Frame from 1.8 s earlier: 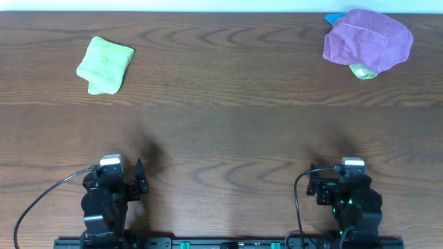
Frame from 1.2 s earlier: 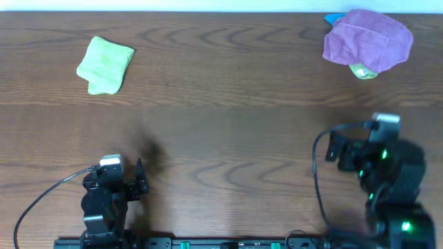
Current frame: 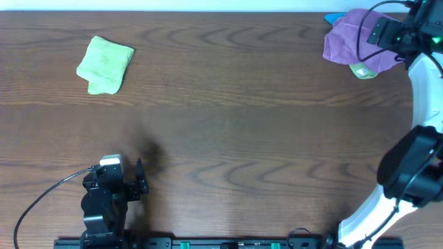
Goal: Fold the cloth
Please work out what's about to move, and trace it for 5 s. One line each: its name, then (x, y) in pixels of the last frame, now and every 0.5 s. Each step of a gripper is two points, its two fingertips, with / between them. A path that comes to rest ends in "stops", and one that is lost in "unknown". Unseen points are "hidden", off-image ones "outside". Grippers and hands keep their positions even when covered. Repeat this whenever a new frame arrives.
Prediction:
purple cloth: (370, 40) (370, 40) (368, 41) (367, 40) (365, 41) (349, 55) (326, 65) (331, 47) (355, 60) (379, 73) (379, 73)
second purple cloth: (361, 43) (361, 43) (361, 43) (361, 42) (358, 43) (339, 52) (315, 61) (323, 53) (339, 66) (355, 80) (355, 80)
robot's right gripper: (375, 28)/(409, 40) (367, 42)/(396, 52) (367, 53)/(380, 59) (372, 55)/(372, 55) (380, 37)/(380, 37) (353, 40)/(353, 40) (329, 58)/(329, 58) (367, 17)/(367, 17) (407, 34)/(408, 34) (412, 35)/(412, 35) (385, 57)/(413, 60)

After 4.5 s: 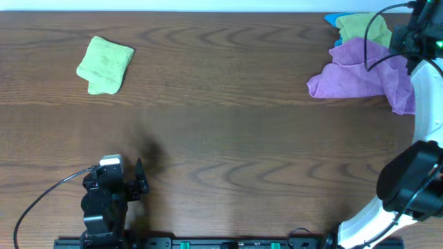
purple cloth: (379, 73) (379, 73) (379, 73) (378, 73) (377, 73) (374, 68) (343, 73) (248, 116) (220, 147) (219, 135) (216, 113)
robot's left gripper: (104, 164)/(139, 160) (104, 164)/(139, 160) (104, 164)/(139, 160) (104, 164)/(139, 160) (104, 164)/(139, 160) (104, 164)/(139, 160) (104, 164)/(139, 160) (104, 164)/(139, 160) (112, 164)/(145, 159) stops
robot's right gripper: (412, 35)/(412, 35) (385, 57)/(413, 60) (376, 72)/(397, 74) (379, 71)/(398, 74) (383, 79)/(383, 79) (387, 46)/(387, 46) (349, 43)/(349, 43) (254, 86)/(254, 86) (223, 118)/(223, 118) (215, 109)/(215, 109) (244, 42)/(262, 34)

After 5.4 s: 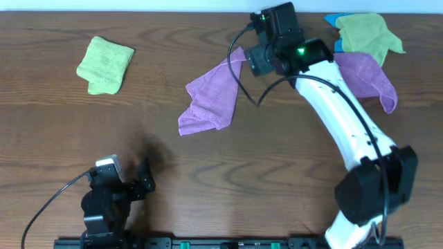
robot's left gripper: (116, 165)/(146, 159) (124, 176)/(151, 164) (131, 153)/(157, 136) (139, 152)/(163, 135) (138, 151)/(163, 134) (138, 151)/(163, 134) (140, 153)/(162, 132) (154, 149)/(173, 126) (181, 160)/(193, 137) (188, 151)/(199, 127) (196, 140)/(198, 134)
robot's right gripper: (252, 58)/(279, 44) (219, 92)/(241, 73) (205, 114)/(222, 97) (192, 118)/(207, 101) (194, 118)/(207, 103) (201, 112)/(203, 109) (213, 100)/(213, 100) (237, 93)/(237, 93) (236, 92)/(236, 92) (234, 90)/(234, 90) (234, 89)/(234, 89)

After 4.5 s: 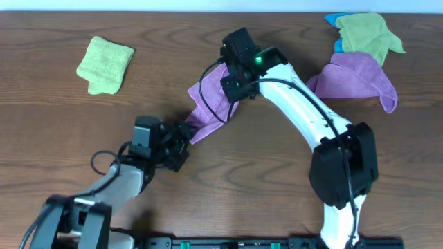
purple cloth: (215, 100) (214, 98) (215, 91) (213, 59) (216, 51) (217, 57) (218, 72) (221, 86) (228, 103) (235, 119) (236, 120)
robot's left gripper: (188, 151)/(199, 127) (196, 140)/(198, 134) (192, 119)/(193, 119) (181, 50)/(181, 50) (177, 37)/(177, 36) (182, 56)/(183, 56) (183, 86)/(183, 86) (181, 106)/(182, 106) (189, 133)/(189, 132) (183, 156)/(184, 155) (190, 165)/(197, 160)
robot's right gripper: (234, 90)/(234, 90) (234, 89)/(234, 89) (234, 81)/(234, 81) (239, 43)/(239, 43) (253, 19)/(253, 19) (257, 45)/(257, 45) (258, 68)/(258, 68) (255, 90)/(255, 90) (261, 119)/(261, 119) (272, 139)/(272, 139) (270, 137)/(270, 137)

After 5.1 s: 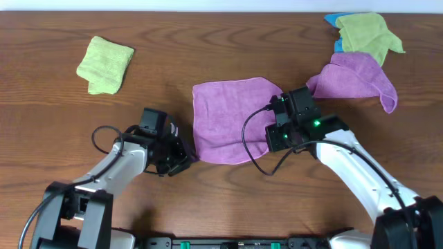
purple cloth: (236, 120) (236, 120) (234, 125) (231, 129) (229, 131) (228, 125) (227, 120) (225, 116) (225, 114) (224, 112) (224, 110)
robot's left gripper: (190, 165)/(199, 158) (190, 160)/(209, 148) (207, 154)/(214, 149) (211, 156)/(211, 155) (200, 160)/(201, 160) (196, 144)/(197, 144) (192, 129)/(192, 129) (186, 122)/(186, 121) (186, 115)/(186, 114) (187, 102)/(187, 102) (187, 103)/(188, 102)
robot's right gripper: (270, 137)/(270, 137) (269, 135)/(269, 135) (268, 135)/(268, 135) (268, 135)/(268, 135) (270, 146)/(270, 146) (266, 122)/(266, 122) (262, 111)/(262, 111) (257, 108)/(257, 108) (257, 105)/(257, 105) stops

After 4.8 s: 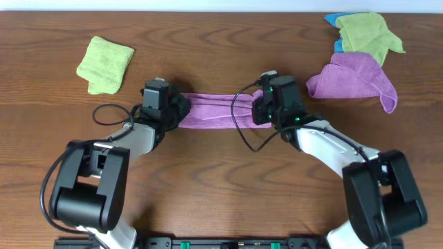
robot's left gripper: (187, 102)/(188, 102) (184, 102)/(186, 100) (175, 103)/(184, 93) (177, 98)/(186, 87) (175, 91)/(185, 79) (172, 98)/(182, 87) (180, 105)/(191, 93) (190, 108)/(202, 98) (185, 105)/(196, 96) (186, 109)/(196, 101) (188, 112)/(198, 104)
robot's right gripper: (257, 102)/(257, 102) (255, 102)/(259, 101) (254, 106)/(265, 103) (256, 108)/(267, 105) (257, 110)/(267, 108) (251, 115)/(259, 113) (256, 113)/(269, 112) (256, 117)/(268, 117) (258, 123)/(271, 124) (259, 130)/(274, 131) (258, 133)/(273, 138)

